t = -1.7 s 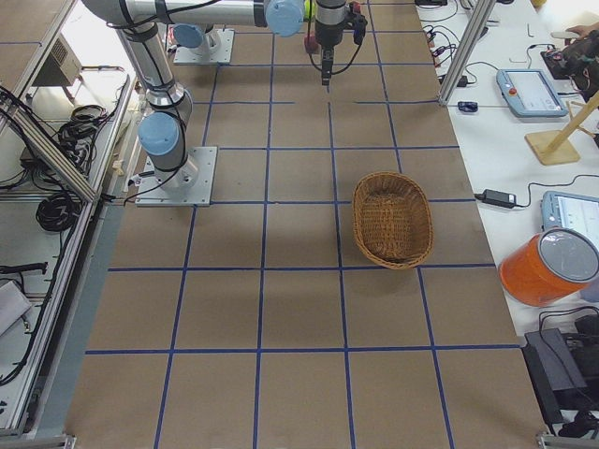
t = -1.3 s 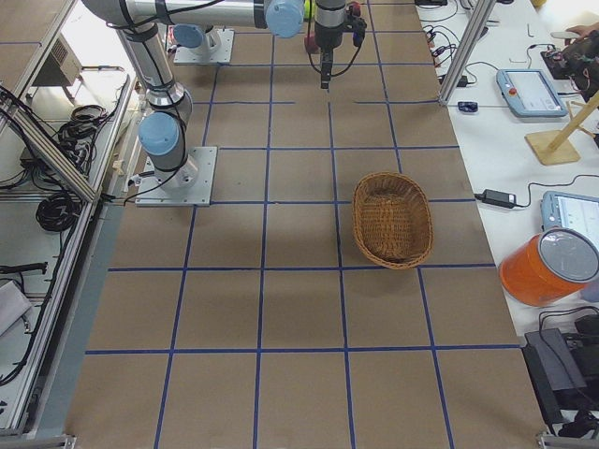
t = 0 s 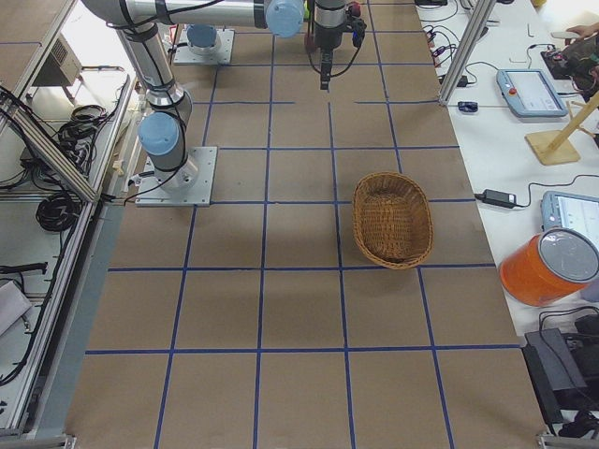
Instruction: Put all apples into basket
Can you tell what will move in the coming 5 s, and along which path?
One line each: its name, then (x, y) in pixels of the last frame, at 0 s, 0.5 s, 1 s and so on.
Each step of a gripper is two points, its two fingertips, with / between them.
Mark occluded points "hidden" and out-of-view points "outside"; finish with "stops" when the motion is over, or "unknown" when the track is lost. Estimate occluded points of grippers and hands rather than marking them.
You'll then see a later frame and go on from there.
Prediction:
red apple: (313, 44) hidden hidden hidden (330, 90) (330, 95) stops
green apple: (307, 9) (307, 9) (307, 9) (307, 9) hidden hidden hidden hidden hidden (310, 9) (319, 7)
robot's left gripper: (317, 29)/(316, 40) (314, 37)/(313, 47) (322, 41)/(324, 50) (333, 70)/(339, 77) (330, 86)/(337, 96) (335, 57)/(342, 67) (331, 3)/(331, 13) outside outside/(312, 4) (311, 6)/(305, 14) (309, 8)/(305, 15)
robot's right gripper: (325, 70)/(324, 89) (325, 70)/(324, 89) (325, 70)/(324, 89) (323, 73)/(322, 92) (322, 77)/(322, 95) (328, 77)/(326, 95) (331, 73)/(333, 91) (325, 67)/(333, 82) (323, 72)/(332, 87) (322, 80)/(331, 95) (322, 86)/(330, 100)

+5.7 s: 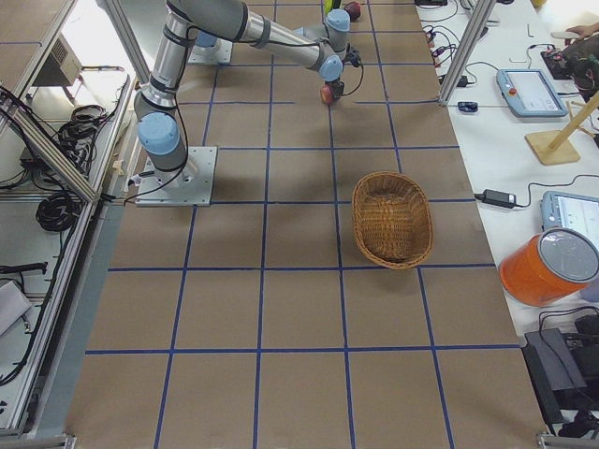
red apple: (329, 94) (346, 103) (365, 121) (385, 163) (388, 196) (390, 227) (391, 240) stops
green apple: (332, 5) hidden hidden hidden hidden (332, 96) stops
robot's left gripper: (330, 8)/(333, 16) (333, 32)/(339, 40) (333, 81)/(342, 89) (329, 88)/(337, 98) (344, 48)/(353, 57) (359, 6)/(363, 15) outside/(358, 5) (355, 1)/(352, 10) (354, 8)/(352, 16) (357, 8)/(355, 15) (343, 7)/(344, 13)
robot's right gripper: (327, 88)/(334, 99) (337, 89)/(343, 101) (365, 109)/(369, 123) (388, 158)/(393, 174) (396, 201)/(401, 219) (390, 219)/(395, 238) (391, 225)/(395, 247) (390, 202)/(395, 226) (375, 139)/(382, 162) (351, 89)/(363, 106) (333, 80)/(346, 95)

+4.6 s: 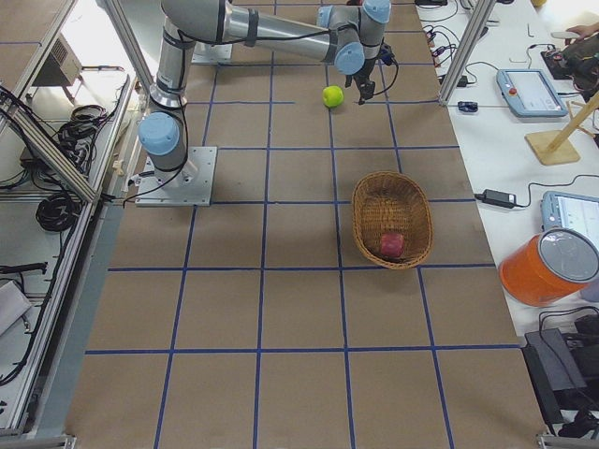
green apple: (332, 96) (332, 96) (334, 97) (340, 101) (345, 105) (360, 137) (374, 169) (388, 199) (388, 206) (388, 214) (388, 217)
robot's left gripper: (356, 7)/(355, 14) (339, 9)/(341, 15) (325, 33)/(332, 40) (319, 50)/(328, 57) (315, 66)/(324, 74) (315, 82)/(323, 90) (322, 92)/(331, 99) (327, 74)/(337, 82) (319, 22)/(323, 33) outside outside
robot's right gripper: (347, 86)/(359, 102) (331, 79)/(344, 94) (331, 85)/(344, 100) (331, 93)/(343, 107) (343, 99)/(353, 112) (372, 122)/(379, 138) (391, 159)/(396, 177) (389, 196)/(395, 214) (389, 209)/(395, 229) (393, 186)/(400, 206) (369, 115)/(377, 133)

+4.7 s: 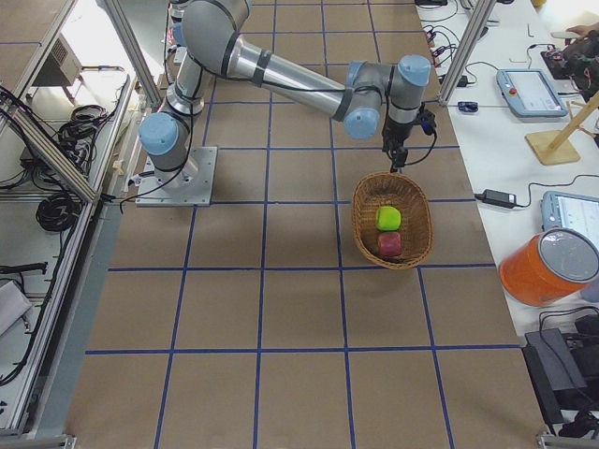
dark purple-red apple: hidden hidden hidden (324, 96) (324, 96) (324, 96) (333, 99) (351, 105) (368, 117) (382, 151) (392, 178)
robot's right gripper: (386, 153)/(393, 172) (353, 93)/(363, 110) (334, 71)/(346, 86) (324, 73)/(336, 87) (320, 83)/(332, 97) (318, 86)/(330, 101) (320, 90)/(331, 103) (333, 88)/(343, 100) (374, 108)/(381, 124) (396, 146)/(400, 163) (395, 175)/(398, 193)

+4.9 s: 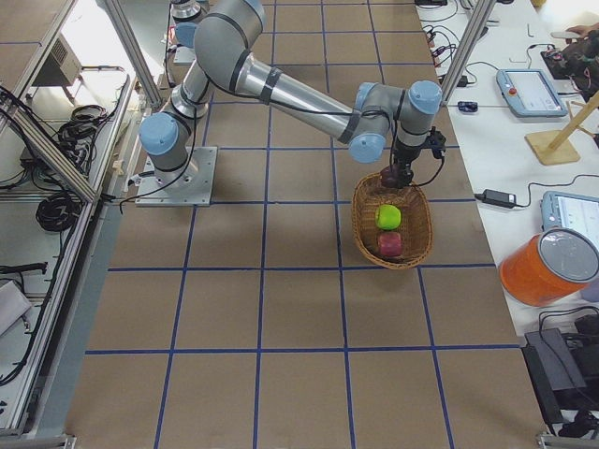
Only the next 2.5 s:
dark purple-red apple: (392, 177) (392, 182) (391, 187) stops
robot's right gripper: (396, 170)/(399, 188) (392, 181)/(394, 200) (393, 175)/(396, 198) (377, 127)/(381, 149) (345, 75)/(346, 95) (324, 63)/(323, 81)

